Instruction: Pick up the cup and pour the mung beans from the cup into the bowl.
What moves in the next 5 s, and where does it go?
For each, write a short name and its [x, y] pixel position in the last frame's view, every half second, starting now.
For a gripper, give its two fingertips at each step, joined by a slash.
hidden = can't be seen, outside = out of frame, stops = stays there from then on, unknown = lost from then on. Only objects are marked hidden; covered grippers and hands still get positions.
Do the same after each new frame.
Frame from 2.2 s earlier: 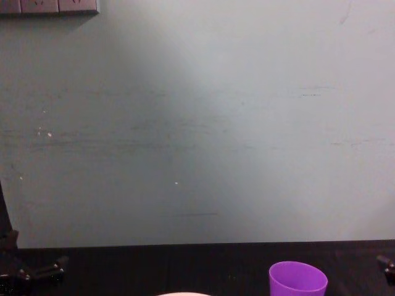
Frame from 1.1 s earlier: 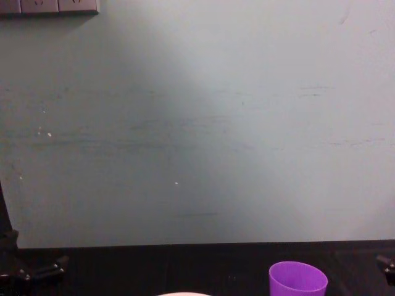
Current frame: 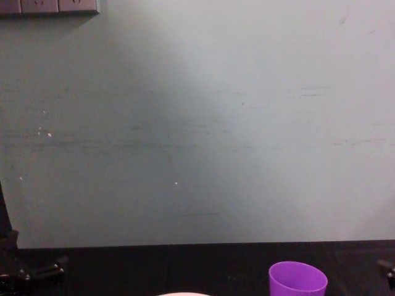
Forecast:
purple plastic cup: [298, 284] [298, 284] [298, 284] [298, 284] [298, 284] [298, 284] [299, 283] [301, 282] [331, 259] [362, 236] [374, 226]
right gripper: [380, 266]/[394, 244] [350, 276]/[372, 256] [320, 286]/[349, 268] [289, 295]/[327, 279] [279, 295]/[316, 275] [268, 295]/[305, 271] [272, 292]/[306, 270] [275, 289]/[307, 268] [309, 254]/[342, 236] [343, 220]/[377, 204] [356, 206]/[390, 190]

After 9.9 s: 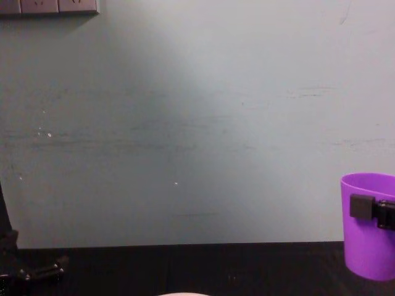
purple plastic cup: [373, 226] [373, 226] [373, 226] [373, 226] [373, 226] [373, 226] [373, 226] [373, 226] [373, 226] [373, 226] [357, 235]
right gripper: [354, 206]/[389, 190] [354, 206]/[389, 190] [354, 206]/[389, 190] [354, 206]/[389, 190] [354, 206]/[389, 190] [354, 206]/[389, 190] [354, 206]/[389, 190] [354, 206]/[389, 190] [354, 206]/[389, 190] [354, 206]/[389, 190] [334, 219]/[367, 199]

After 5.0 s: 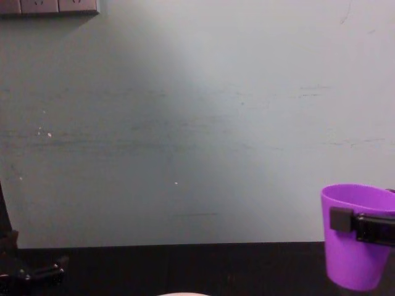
purple plastic cup: [357, 235] [307, 242] [277, 247] [254, 249] [239, 250] [230, 249] [221, 248] [216, 258] [214, 243] [222, 230] [247, 216]
mung beans: hidden hidden hidden [258, 261] [252, 259] [242, 256] [233, 253] [217, 271] [201, 271] [202, 274] hidden
right gripper: [334, 219]/[367, 199] [280, 231]/[310, 207] [247, 251]/[276, 212] [227, 270]/[249, 216] [215, 277]/[230, 218] [206, 274]/[217, 218] [196, 271]/[204, 217] [201, 286]/[191, 230] [207, 281]/[182, 226] [215, 270]/[189, 219] [233, 251]/[222, 196]

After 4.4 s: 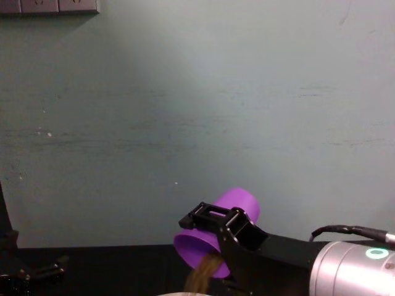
purple plastic cup: [217, 233] [242, 219] [267, 204] [301, 210] [326, 239] [318, 261] [310, 282] [304, 290] stops
right gripper: [211, 274]/[183, 223] [230, 255]/[216, 200] [248, 235]/[249, 177] [276, 229]/[293, 177] [298, 246]/[328, 210] [291, 269]/[322, 241] [285, 291]/[316, 272] [278, 295]/[309, 284] [273, 295]/[306, 283] [267, 295]/[304, 279] [286, 278]/[324, 260]

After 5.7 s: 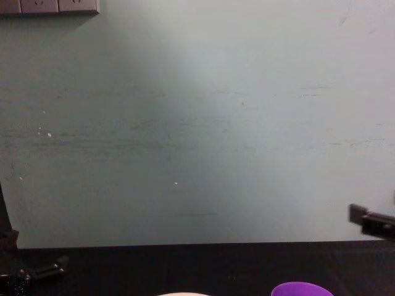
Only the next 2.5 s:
right gripper: [352, 213]/[394, 197] [387, 212]/[394, 196] [393, 218]/[394, 201] stops

